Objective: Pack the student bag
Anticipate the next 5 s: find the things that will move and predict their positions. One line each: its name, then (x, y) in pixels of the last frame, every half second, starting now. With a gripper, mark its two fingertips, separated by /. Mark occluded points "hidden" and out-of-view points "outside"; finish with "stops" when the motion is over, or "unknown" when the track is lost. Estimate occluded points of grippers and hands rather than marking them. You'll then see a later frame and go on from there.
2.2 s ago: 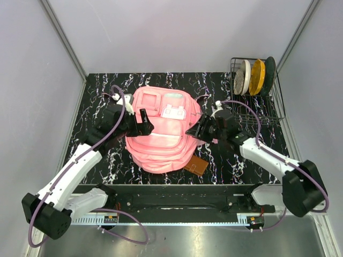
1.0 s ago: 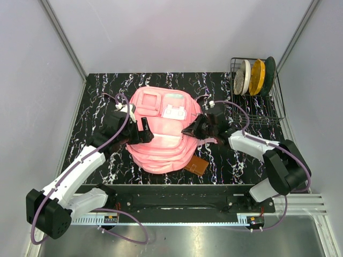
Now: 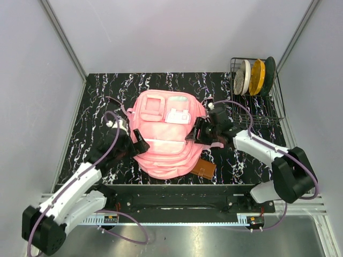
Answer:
pink backpack: (168, 133) (166, 133) (166, 133) (165, 132) (164, 132) (164, 132) (164, 131) (168, 127) (172, 123) stops
robot's left gripper: (133, 151)/(149, 145) (134, 158)/(146, 149) (135, 157)/(148, 148) (135, 156)/(149, 148) (136, 156)/(150, 148) (136, 156)/(150, 148) (136, 156)/(150, 148) (132, 142)/(146, 136) (153, 145)/(169, 143) (175, 143)/(190, 140) (180, 144)/(191, 137)
robot's right gripper: (186, 138)/(195, 141) (183, 129)/(197, 134) (183, 106)/(194, 111) (182, 109)/(187, 111) (181, 107)/(187, 111) (179, 105)/(184, 109) (180, 107)/(180, 107) (189, 107)/(189, 107) (198, 110)/(198, 110) (200, 112)/(200, 112) (201, 115)/(201, 115)

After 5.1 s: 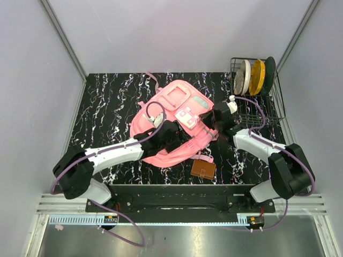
pink backpack: (173, 124) (174, 124) (175, 124) (175, 123) (177, 122) (177, 120) (177, 120) (177, 120) (173, 122) (164, 125) (162, 126)
robot's left gripper: (179, 144)/(190, 137) (176, 149)/(184, 141) (175, 148)/(178, 143) (172, 148)/(180, 139) (172, 145)/(178, 139) (170, 145)/(175, 140) (170, 144)/(174, 141) (172, 141)/(172, 141) (158, 144)/(158, 144) (164, 149)/(164, 149) (169, 148)/(170, 148)
robot's right gripper: (201, 116)/(201, 116) (202, 117)/(202, 117) (204, 117)/(204, 117) (203, 117)/(203, 117) (204, 117)/(204, 117) (204, 118)/(204, 118) (204, 118)/(204, 118) (204, 118)/(204, 118) (200, 114)/(200, 114) (184, 104)/(191, 105) (186, 119)/(195, 125)

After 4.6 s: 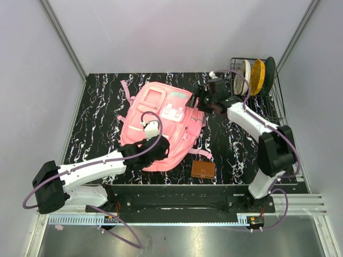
pink backpack: (162, 126) (162, 126) (163, 127) (164, 127) (167, 127) (170, 126) (173, 125) (172, 126) stops
robot's left gripper: (164, 150)/(164, 150) (170, 147)/(170, 147) (174, 147)/(174, 147) (171, 147)/(171, 147) (145, 141)/(145, 141) (138, 140)/(151, 140) (142, 136)/(156, 138) (154, 133)/(168, 137) (168, 132)/(179, 142) (170, 134)/(173, 137) (169, 132)/(169, 132)
robot's right gripper: (186, 105)/(198, 109) (181, 126)/(189, 131) (176, 134)/(178, 135) (182, 132)/(182, 132) (191, 128)/(191, 128) (188, 125)/(193, 127) (186, 128)/(190, 132) (186, 129)/(188, 131) (186, 129)/(188, 131) (185, 127)/(187, 130) (195, 128)/(203, 131)

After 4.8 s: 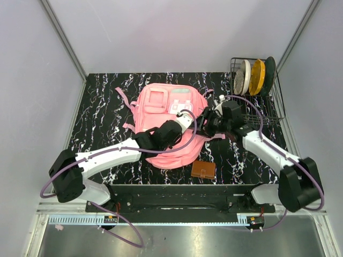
brown leather wallet: (203, 170) (203, 170) (203, 170) (202, 168) (199, 165) (197, 162) (196, 162) (205, 158) (210, 142) (201, 138) (198, 137)
robot's left gripper: (171, 133)/(171, 134) (165, 128)/(165, 128) (164, 128)/(165, 128) (170, 133)/(170, 133) (176, 141)/(176, 141) (176, 141)/(176, 141) (176, 141)/(176, 141) (174, 138)/(174, 138) (172, 134)/(172, 134) (172, 130)/(172, 130) (174, 131)/(175, 131)
robot's right gripper: (187, 127)/(193, 131) (203, 143)/(214, 145) (211, 169)/(220, 176) (206, 167)/(211, 173) (203, 164)/(207, 169) (203, 161)/(206, 166) (203, 162)/(203, 163) (212, 160)/(212, 160) (218, 147)/(218, 147) (207, 138)/(207, 138) (204, 138)/(204, 138)

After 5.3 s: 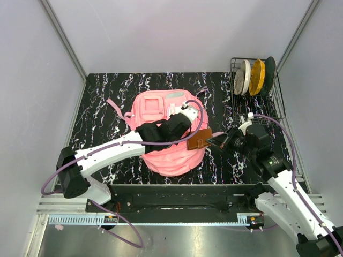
brown leather wallet: (199, 139) (197, 140) (190, 139) (184, 138) hidden hidden hidden hidden hidden hidden hidden
robot's left gripper: (175, 130)/(175, 130) (177, 130)/(177, 131) (179, 130)/(179, 131) (180, 131)/(180, 131) (183, 131)/(183, 131) (181, 128)/(182, 128) (179, 123)/(191, 129) (152, 139)/(167, 141) (146, 145)/(160, 144) (149, 141)/(158, 140) (150, 140)/(158, 139)
robot's right gripper: (208, 141)/(208, 141) (207, 141)/(207, 141) (198, 137)/(198, 137) (187, 138)/(187, 138) (183, 132)/(183, 132) (183, 127)/(188, 132) (199, 134)/(206, 138) (196, 147)/(202, 150) (170, 160)/(177, 160) (153, 158)/(160, 157) (150, 159)/(158, 158)

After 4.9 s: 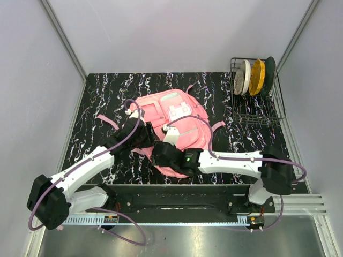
robot's left gripper: (150, 140)/(159, 139) (151, 140)/(158, 139) (151, 140)/(158, 139) (151, 140)/(157, 139) (151, 139)/(158, 138) (151, 139)/(158, 138) (151, 139)/(158, 138) (149, 143)/(160, 141) (155, 143)/(162, 141) (159, 140)/(159, 139) (149, 138)/(150, 138)
robot's right gripper: (152, 157)/(160, 157) (154, 159)/(162, 159) (153, 156)/(159, 157) (155, 157)/(158, 158) (154, 157)/(159, 158) (157, 159)/(158, 159) (159, 159)/(159, 159) (166, 159)/(166, 159) (163, 159)/(163, 159) (164, 158)/(164, 158) (174, 156)/(174, 156)

